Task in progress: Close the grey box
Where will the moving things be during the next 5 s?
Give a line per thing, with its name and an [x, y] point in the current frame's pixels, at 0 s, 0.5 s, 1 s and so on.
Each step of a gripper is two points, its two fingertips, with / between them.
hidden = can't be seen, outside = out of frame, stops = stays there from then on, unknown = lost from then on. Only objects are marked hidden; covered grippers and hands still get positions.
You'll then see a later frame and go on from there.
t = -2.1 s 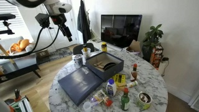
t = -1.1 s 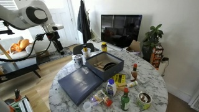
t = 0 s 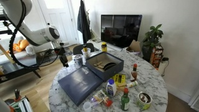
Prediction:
gripper: [68, 67]/[66, 66] [64, 71]/[61, 71] [64, 73]/[61, 75] [66, 75]/[63, 77] [67, 75]/[65, 78] [68, 75]/[66, 79] [70, 75]/[68, 79] [70, 76]/[68, 79] [70, 77]/[69, 79] [70, 76]/[69, 78] [68, 72]/[68, 74]

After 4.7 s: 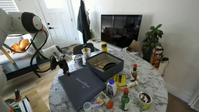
grey box lid: [82, 86] [81, 79] [80, 72] [80, 66] [84, 62] [88, 59] [91, 56] [96, 55] [99, 56] [100, 57] [100, 57]
gripper: [70, 75]/[69, 77] [67, 71]/[67, 73] [64, 66]/[65, 69] [68, 55]/[68, 57] [73, 50]/[73, 52] [73, 50]/[74, 52] [78, 48]/[78, 50] [83, 48]/[83, 50] [87, 49]/[86, 51] [88, 50]/[88, 52] [88, 51]/[88, 53]

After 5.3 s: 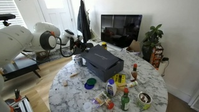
grey box lid: [100, 58] [100, 58] [101, 58] [101, 58] [102, 58] [102, 60] [102, 61] [101, 61] stops
gripper: [88, 52]/[88, 53] [89, 52]/[89, 54] [88, 52]/[88, 53] [88, 51]/[88, 53] [89, 51]/[89, 53] [90, 51]/[89, 53] [89, 52]/[89, 54] [88, 51]/[87, 55] [87, 50]/[86, 54] [87, 48]/[85, 51] [86, 48]/[83, 51]

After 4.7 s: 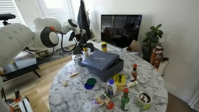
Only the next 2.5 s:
gripper: [86, 48]/[83, 51] [87, 48]/[84, 51] [90, 48]/[86, 50] [100, 42]/[95, 42] [104, 43]/[98, 40] [104, 45]/[99, 40]

